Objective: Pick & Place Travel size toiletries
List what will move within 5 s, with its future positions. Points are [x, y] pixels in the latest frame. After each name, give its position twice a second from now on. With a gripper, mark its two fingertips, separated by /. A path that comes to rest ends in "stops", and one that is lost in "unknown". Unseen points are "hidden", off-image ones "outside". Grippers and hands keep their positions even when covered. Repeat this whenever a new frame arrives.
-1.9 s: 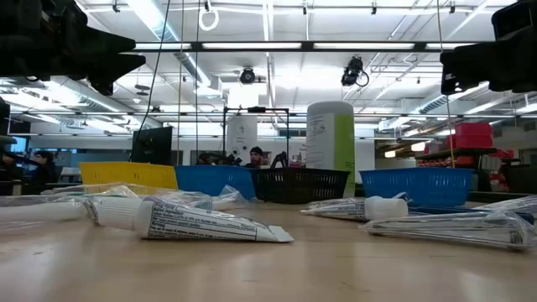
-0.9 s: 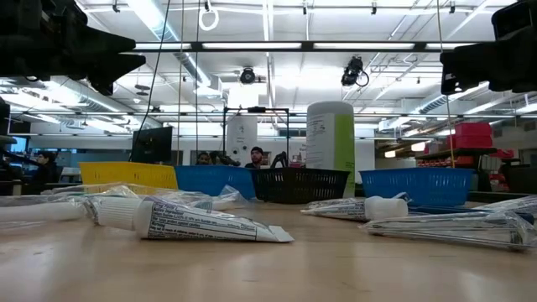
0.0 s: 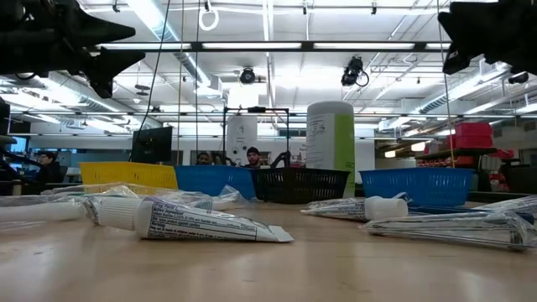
dark razor in clear wrapper: [88, 202] [88, 202] [88, 202] [88, 202] [88, 202] [88, 202] [92, 197] [113, 173] [133, 149] [145, 135] hidden
robot's left gripper: [145, 57]/[137, 36] [147, 59]/[142, 38] [168, 48]/[164, 30] [189, 73]/[188, 57] [95, 146]/[100, 135] [53, 196]/[58, 200] [49, 211]/[51, 212] [119, 156]/[120, 156] [153, 131]/[155, 132] [150, 148]/[152, 149] [140, 175]/[142, 176]
robot's right gripper: [447, 10]/[438, 18] [428, 15]/[416, 31] [381, 19]/[373, 36] [356, 72]/[351, 87] [368, 73]/[361, 87] [363, 78]/[358, 90] [363, 78]/[358, 90] [363, 78]/[358, 90] [360, 82]/[356, 93] stops

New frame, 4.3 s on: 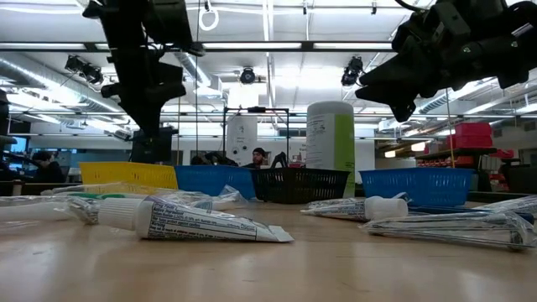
green toothbrush in clear wrapper: [117, 196] [117, 196] [117, 196] [117, 196] [117, 196] [117, 196] [117, 196] [118, 197] [131, 183] [163, 150] [221, 128]
robot's left gripper: [152, 137]/[154, 137] [141, 168]/[143, 168] [138, 178]/[141, 179] [137, 177]/[144, 179] [168, 150]/[173, 149] [161, 138]/[161, 133] [160, 149]/[158, 146] [147, 202]/[140, 207] [147, 205]/[146, 206] [196, 148]/[196, 148] [253, 113]/[254, 113]

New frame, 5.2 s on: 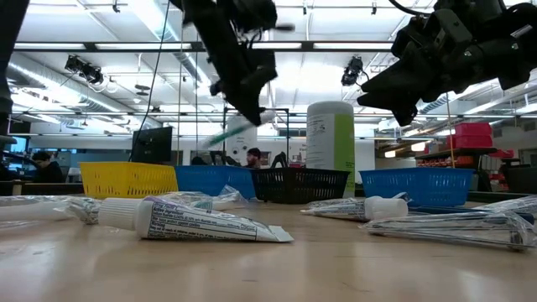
green toothbrush in clear wrapper: [237, 132] [232, 173] [235, 177] stops
small clear plastic packet: [336, 205] [336, 205] [336, 205] [336, 205] [336, 205] [336, 205] [336, 205] [335, 205] [331, 204] [321, 188] [311, 167]
robot's left gripper: [257, 128]/[258, 128] [242, 165]/[245, 167] [236, 144]/[241, 147] [216, 85]/[219, 85] [214, 95]/[216, 91] [215, 100]/[217, 96] stops
robot's right gripper: [362, 89]/[358, 101] [362, 91]/[358, 103] [362, 91]/[358, 103] [361, 87]/[357, 101] [344, 60]/[341, 77] [313, 132]/[319, 141] [317, 191]/[327, 195] [322, 196]/[331, 200] [320, 212]/[326, 213] [307, 200]/[307, 201] [284, 104]/[285, 105]

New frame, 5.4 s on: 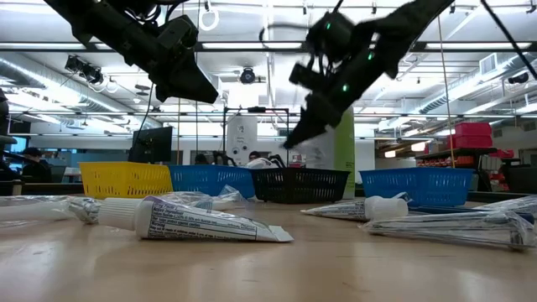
white toothpaste tube: [359, 209] [359, 209] [359, 209] [360, 209] [360, 209] [361, 209] [365, 207] [371, 189] [384, 122] [421, 122] [407, 170]
robot's left gripper: [215, 101]/[217, 97] [215, 101]/[217, 97] [215, 101]/[217, 97] [214, 102]/[217, 97] [211, 106]/[214, 101] [209, 108]/[212, 104] stops
robot's right gripper: [285, 148]/[285, 148] [285, 170]/[286, 168] [287, 89]/[288, 105] [332, 106]/[327, 127] [348, 213]/[347, 217] [348, 186]/[347, 190] [363, 224]/[359, 217] [363, 208]/[362, 207] [374, 113]/[375, 112] [416, 128]/[418, 126] [397, 168]/[400, 167]

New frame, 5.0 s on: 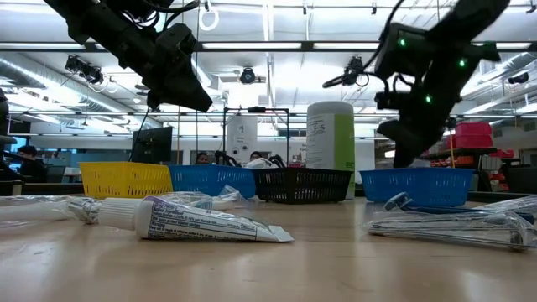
blue razor in clear wrapper: [456, 211] [456, 211] [456, 211] [456, 211] [456, 211] [456, 211] [446, 209] [371, 138] [310, 73] [284, 42] [283, 39]
robot's left gripper: [208, 110]/[211, 105] [208, 110]/[211, 105] [208, 110]/[211, 105] [208, 110]/[211, 105] [208, 108]/[212, 104] [207, 108]/[212, 104] [207, 108]/[212, 104] [208, 107]/[213, 102] [236, 57]/[236, 48] [278, 67]/[280, 55] [291, 55]/[296, 44]
robot's right gripper: [397, 168]/[400, 167] [393, 180]/[399, 176] [339, 123]/[348, 123] [315, 100]/[318, 104] [421, 145]/[415, 155] [431, 212]/[425, 208] [422, 220]/[421, 218] [349, 132]/[350, 133] [277, 35]/[278, 38] stops

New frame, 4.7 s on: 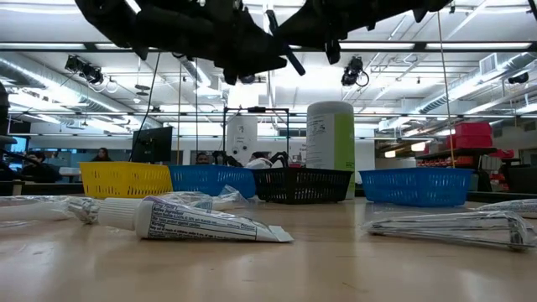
blue razor in clear wrapper: [284, 43] [282, 37] [282, 42] [264, 72] [193, 111] hidden hidden hidden hidden hidden hidden
robot's left gripper: [287, 65]/[291, 53] [293, 51]/[297, 42] [293, 51]/[295, 48] [277, 94]/[279, 92] [195, 109]/[197, 108] [125, 162]/[128, 162] [120, 172]/[126, 175] [149, 151]/[157, 152] [210, 104]/[217, 97] [212, 125]/[220, 115] [204, 208]/[218, 205]
robot's right gripper: [275, 36]/[276, 38] [273, 28]/[274, 31] [273, 27]/[274, 31] [291, 70]/[293, 76] [300, 84]/[303, 90] [300, 84]/[302, 90] [300, 84]/[302, 90] [300, 84]/[302, 90] [300, 84]/[302, 89] [307, 94]/[310, 100] [348, 145]/[350, 152]

